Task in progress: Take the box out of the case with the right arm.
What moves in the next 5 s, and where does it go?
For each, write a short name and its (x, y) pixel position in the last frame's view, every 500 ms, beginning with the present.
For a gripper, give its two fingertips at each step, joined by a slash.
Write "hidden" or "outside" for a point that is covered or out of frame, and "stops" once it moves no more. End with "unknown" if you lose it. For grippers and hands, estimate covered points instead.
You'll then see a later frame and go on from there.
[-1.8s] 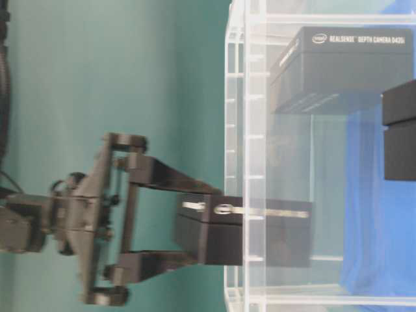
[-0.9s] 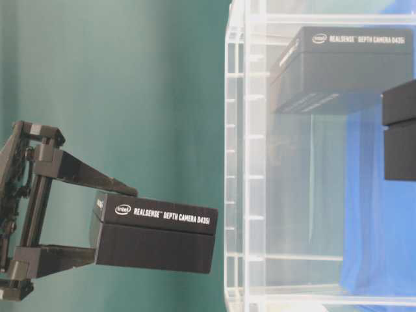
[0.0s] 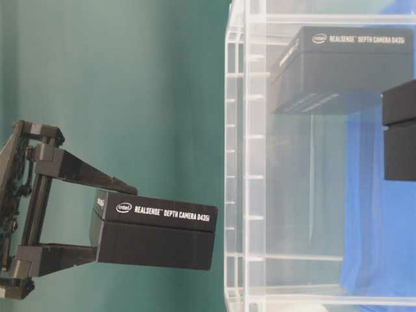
black RealSense camera box: (153, 229) (153, 229) (153, 229) (140, 248) (127, 268) (115, 277) (158, 289) (267, 299) (357, 302) (379, 304) (384, 305)
robot's right gripper: (114, 248)/(125, 191) (114, 248)/(125, 190) (114, 248)/(125, 190) (109, 256)/(120, 192) (72, 292)/(92, 205) outside/(69, 210) outside/(83, 234) outside/(235, 266) outside/(391, 287) outside outside

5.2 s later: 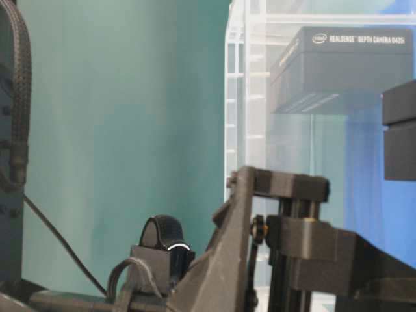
black RealSense camera box: (385, 306) (385, 306) (392, 301) (400, 297) stops
robot's right gripper: outside outside outside outside/(319, 264) outside/(258, 220) (206, 242)/(209, 111) outside outside outside outside outside

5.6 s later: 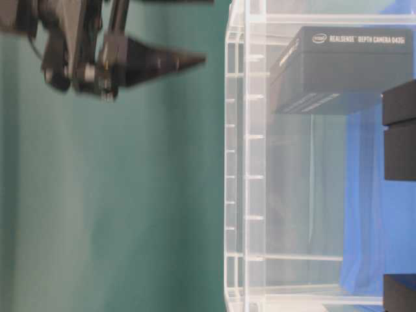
black RealSense camera box: (342, 71) (342, 71) (342, 71) (342, 71) (342, 71) (342, 71) (342, 71) (342, 74) (341, 73) (343, 72) (316, 72)
robot's right gripper: (199, 71)/(208, 0) (207, 113)/(215, 42) (211, 114)/(218, 43) (210, 119)/(219, 47) (215, 118)/(224, 47) (223, 120)/(232, 50) (266, 119)/(272, 50) (297, 127)/(303, 57) (300, 116)/(303, 60) (299, 116)/(302, 63) (290, 112)/(291, 59)

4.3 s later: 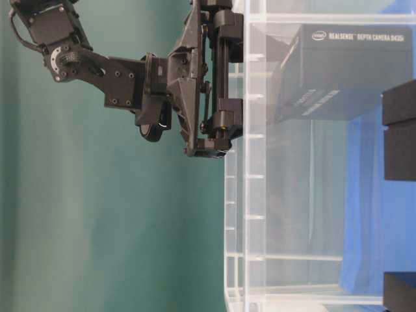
black RealSense camera box: (343, 72) (343, 73) (276, 70) (210, 67) (170, 64) (170, 64) (170, 64) (170, 64) (169, 63) (154, 41) (130, 10)
robot's right gripper: (299, 118)/(302, 66) (298, 116)/(300, 64) (240, 114)/(240, 61) (161, 109)/(161, 57) (131, 103)/(130, 51) (131, 103)/(130, 51) (132, 103)/(131, 51) (131, 103)/(130, 51) (131, 103)/(130, 50) (110, 80)/(107, 15) (64, 1)/outside

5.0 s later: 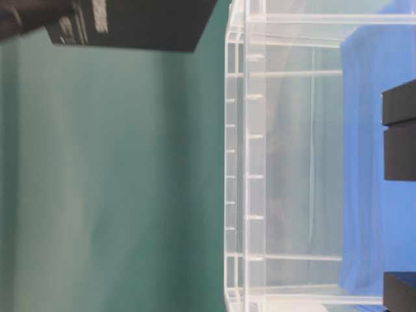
black RealSense camera box: (130, 10) (153, 6) (357, 3) (374, 5) (391, 8) (404, 10) stops
robot's right gripper: (65, 3)/outside outside outside outside outside outside (222, 11)/outside (185, 16)/outside outside outside outside

